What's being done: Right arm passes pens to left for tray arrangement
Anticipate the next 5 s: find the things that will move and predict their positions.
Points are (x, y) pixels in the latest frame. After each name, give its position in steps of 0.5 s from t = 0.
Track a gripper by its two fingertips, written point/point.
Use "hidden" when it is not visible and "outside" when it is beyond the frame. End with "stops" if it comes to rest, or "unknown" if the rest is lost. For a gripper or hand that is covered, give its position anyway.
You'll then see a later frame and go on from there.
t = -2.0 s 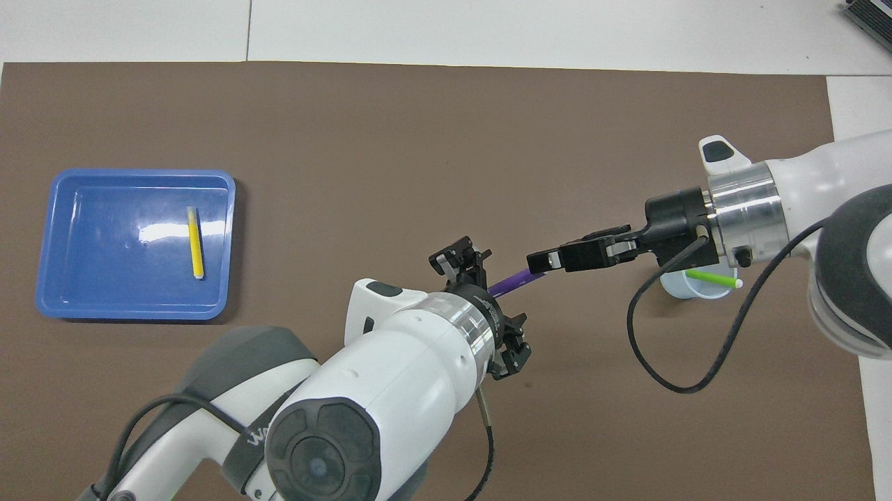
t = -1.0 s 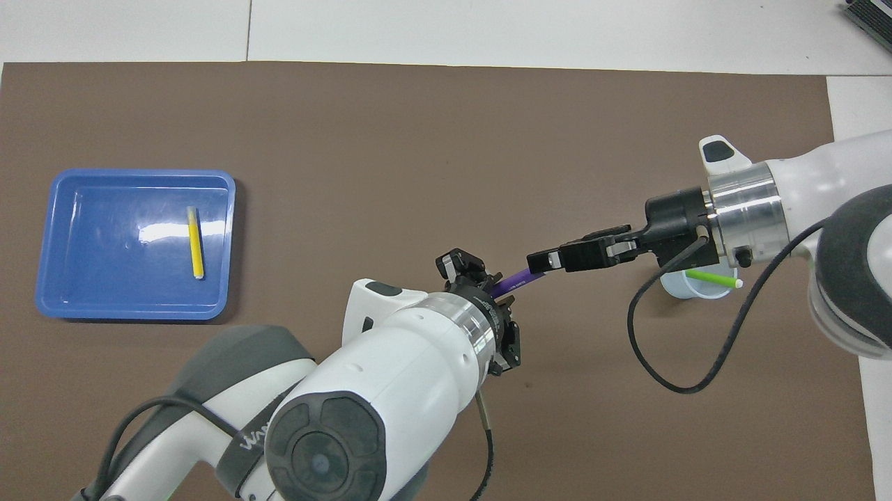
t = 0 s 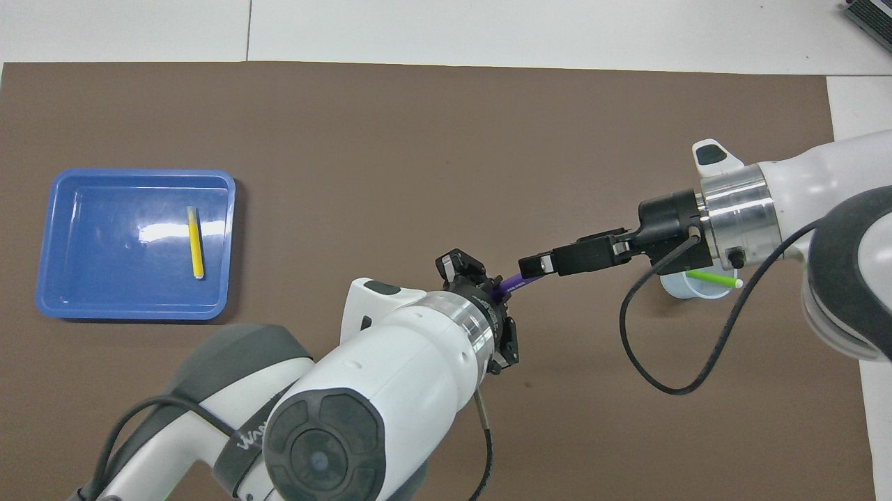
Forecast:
purple pen: (509, 284) (485, 284) (385, 234) (250, 211) (143, 227) (109, 241) (126, 241) (142, 242) (147, 242) stops
robot's left gripper: (496, 281)/(502, 293) (473, 282)/(478, 294) (376, 228)/(380, 241) (250, 198)/(251, 210) (134, 211)/(130, 222) (100, 236)/(90, 242) (126, 237)/(116, 239) (151, 238)/(142, 239) (159, 237)/(125, 241) (131, 238)/(72, 250) (120, 271)/(55, 298)
robot's right gripper: (540, 264)/(525, 270) (559, 259)/(534, 268) (621, 254)/(583, 269) (691, 243)/(645, 265) (750, 237)/(699, 260) (760, 239)/(709, 263) (765, 242)/(715, 266) (756, 250)/(708, 273) (748, 260)/(708, 280) (736, 266)/(713, 277) (742, 267)/(718, 281)

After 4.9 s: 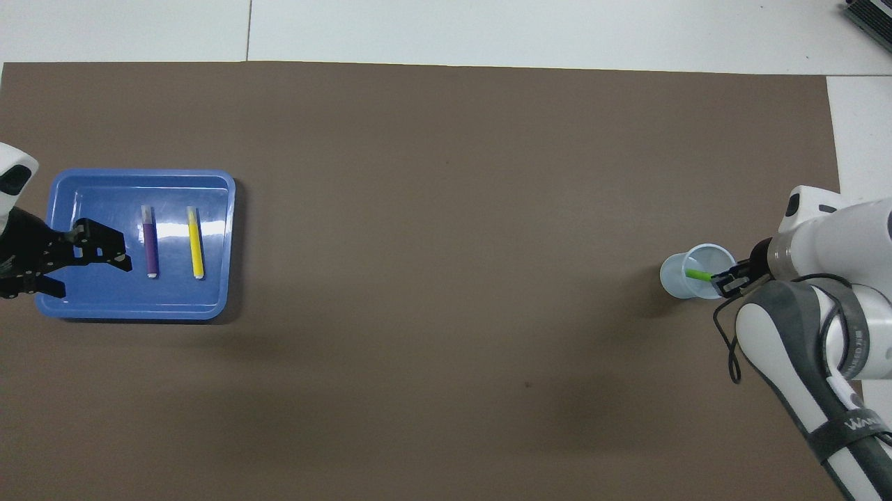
green pen: (707, 277) (707, 273) (708, 271) (715, 278) (725, 277) (693, 279) (619, 288) (586, 292) (572, 293) (565, 297) (572, 310)
robot's left gripper: (123, 264)/(60, 289) (149, 291)/(87, 336) (248, 284)/(200, 341) (318, 269)/(292, 337) (397, 258)/(399, 328) (448, 251)/(465, 316) (498, 256)/(514, 320) (531, 242)/(546, 306) (565, 271)/(575, 332) (568, 286)/(575, 332) (570, 296)/(574, 320)
robot's right gripper: (742, 267)/(717, 280) (735, 273)/(722, 280) (733, 277)/(725, 282) (743, 283)/(735, 287) (765, 282)/(756, 287) (733, 283)/(725, 288) (652, 290)/(646, 296) (619, 292)/(614, 299) (602, 291)/(599, 298) (597, 292)/(593, 300) (594, 292)/(591, 300)

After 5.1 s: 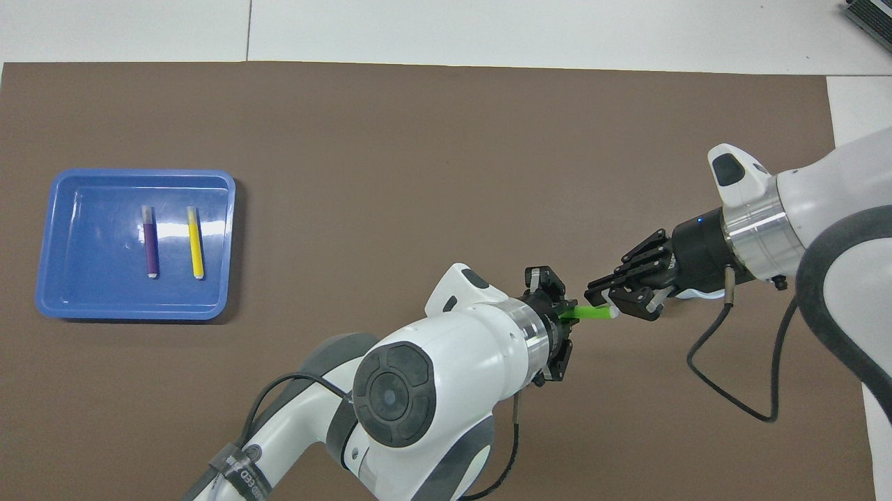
green pen: (573, 312) (571, 316) (498, 280) (361, 271) (188, 256) (82, 247) (67, 245) (103, 243) (102, 243) (82, 244) (70, 244)
robot's left gripper: (571, 301)/(573, 316) (568, 306)/(569, 318) (495, 270)/(495, 282) (367, 266)/(361, 277) (187, 249)/(178, 256) (83, 247)/(72, 250) (70, 242)/(60, 243) (106, 241)/(97, 242) (111, 237)/(79, 238) (70, 230)/(11, 233) (36, 249)/outside
robot's right gripper: (594, 291)/(591, 299) (593, 294)/(593, 294) (596, 286)/(592, 295) (642, 258)/(615, 299) (694, 239)/(653, 276) (762, 218)/(710, 254) (831, 215)/(770, 243) (857, 214)/(790, 237) (868, 210)/(798, 229) stops

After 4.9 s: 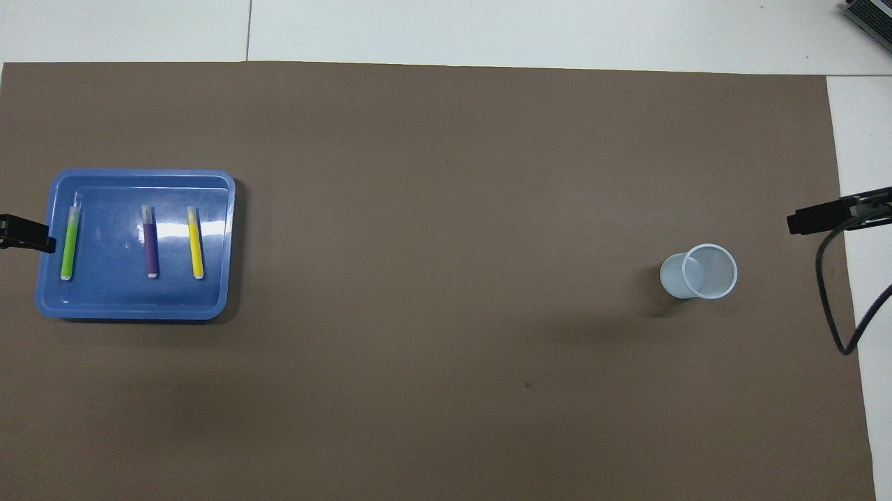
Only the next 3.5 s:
robot's left gripper: (45, 244)/outside (55, 256)/outside (2, 293)/outside (32, 276)/outside (73, 253)/outside (64, 249)/outside (58, 240)/outside (55, 237)/outside

